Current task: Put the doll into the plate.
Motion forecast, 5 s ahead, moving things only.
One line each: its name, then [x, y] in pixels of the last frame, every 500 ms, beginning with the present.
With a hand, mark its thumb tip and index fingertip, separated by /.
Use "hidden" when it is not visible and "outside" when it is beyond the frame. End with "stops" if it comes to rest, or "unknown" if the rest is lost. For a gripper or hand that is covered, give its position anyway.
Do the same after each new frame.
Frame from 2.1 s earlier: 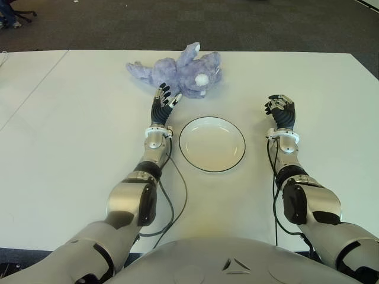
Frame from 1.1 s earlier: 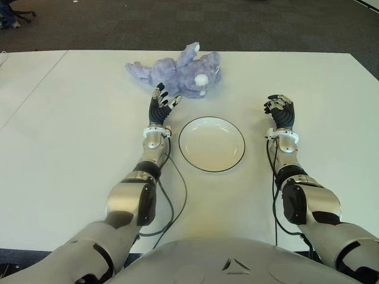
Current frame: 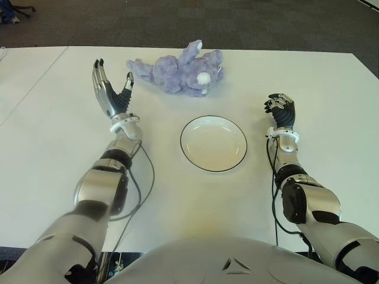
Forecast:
purple plush rabbit doll: [181, 71] [181, 71] [181, 71] [181, 71] [181, 71] [181, 71] [183, 71] [188, 71] [189, 72] [190, 73] [191, 83]
left robot hand: [130, 73]/[102, 59] [127, 42]/[97, 18] [145, 41]/[126, 9] [147, 59]/[141, 25] [142, 73]/[142, 47] [157, 83]/[157, 61] [172, 93]/[171, 73] [180, 91]/[178, 72] [184, 96]/[179, 74] [183, 104]/[178, 80] [175, 133]/[176, 110]

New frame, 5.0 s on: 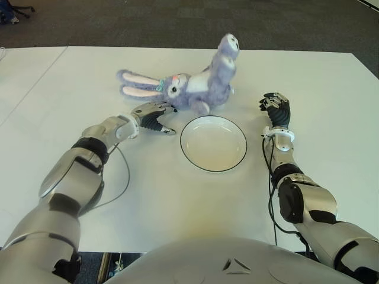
purple plush rabbit doll: [191, 83] [185, 88] [190, 82] [191, 78] [191, 76] [191, 76] [191, 76] [191, 76] [190, 75] stops
left robot hand: [175, 133]/[176, 110] [159, 147]/[165, 122] [151, 153]/[157, 129] [147, 136]/[151, 111] [145, 99]/[143, 63] [151, 59]/[143, 24] [165, 24]/[151, 0] [183, 50]/[177, 15] [185, 69]/[181, 40] [187, 89]/[185, 65] [188, 98]/[186, 75]

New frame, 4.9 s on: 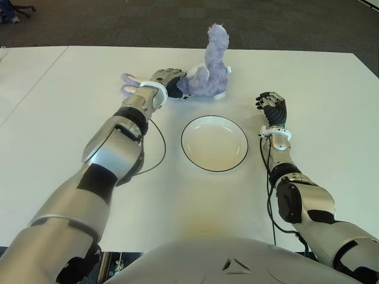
purple plush rabbit doll: [188, 75] [185, 75] [187, 77] [184, 77] [181, 76] [180, 76] [177, 75] [174, 74] stops
left robot hand: [188, 97]/[187, 75] [189, 100]/[185, 76] [192, 104]/[186, 78] [184, 105]/[182, 79] [177, 105]/[179, 80] [171, 103]/[177, 80] [168, 102]/[174, 80] [166, 101]/[171, 80] [163, 101]/[168, 79] [163, 99]/[167, 78] [164, 97]/[169, 76]

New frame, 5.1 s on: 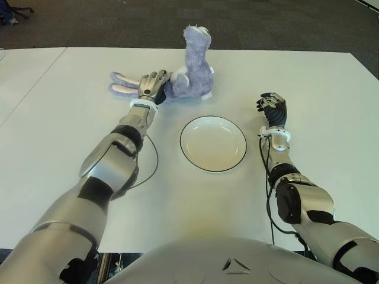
purple plush rabbit doll: [172, 75] [173, 78] [175, 80] [176, 81] [176, 81] [176, 82] [180, 81] [183, 80] stops
left robot hand: [164, 97]/[169, 76] [163, 96]/[171, 75] [165, 95]/[172, 76] [165, 94]/[172, 77] [165, 93]/[172, 78] [165, 92]/[171, 78] [151, 100]/[156, 88] [137, 108]/[142, 98] [137, 106]/[132, 89] [139, 95]/[127, 71] [145, 76]/[133, 49]

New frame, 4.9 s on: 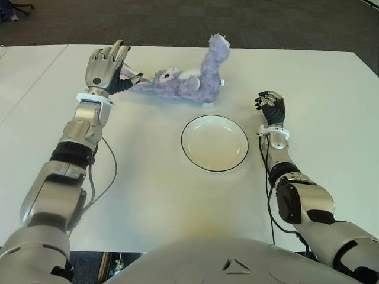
purple plush rabbit doll: [183, 79] [183, 79] [184, 80] [187, 80] [188, 81] [190, 83] [190, 86] [189, 89] [188, 97] stops
left robot hand: [142, 75]/[130, 47] [159, 84]/[149, 61] [173, 98]/[165, 76] [181, 104]/[168, 81] [183, 107]/[169, 85] [183, 111]/[170, 89] [178, 121]/[171, 94] [170, 132]/[170, 103] [162, 150]/[167, 120] [158, 160]/[166, 129] [158, 163]/[165, 131]

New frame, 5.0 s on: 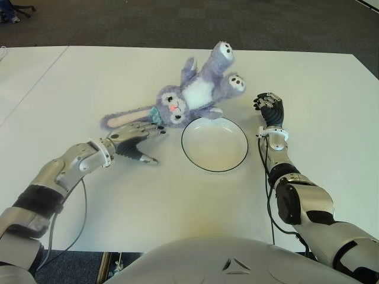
purple plush rabbit doll: [185, 95] [182, 91] [177, 85] [177, 85] [177, 85] [177, 85] [177, 86] [176, 87] [175, 89] [175, 90] [175, 92]
left robot hand: [158, 163]/[165, 131] [150, 148]/[158, 117] [118, 92]/[102, 38] [64, 34]/[18, 0] [142, 25]/[113, 0] [178, 59]/[167, 35] [191, 91]/[183, 72] [194, 101]/[183, 83] [197, 102]/[182, 86] [191, 104]/[182, 86] [187, 102]/[180, 87]

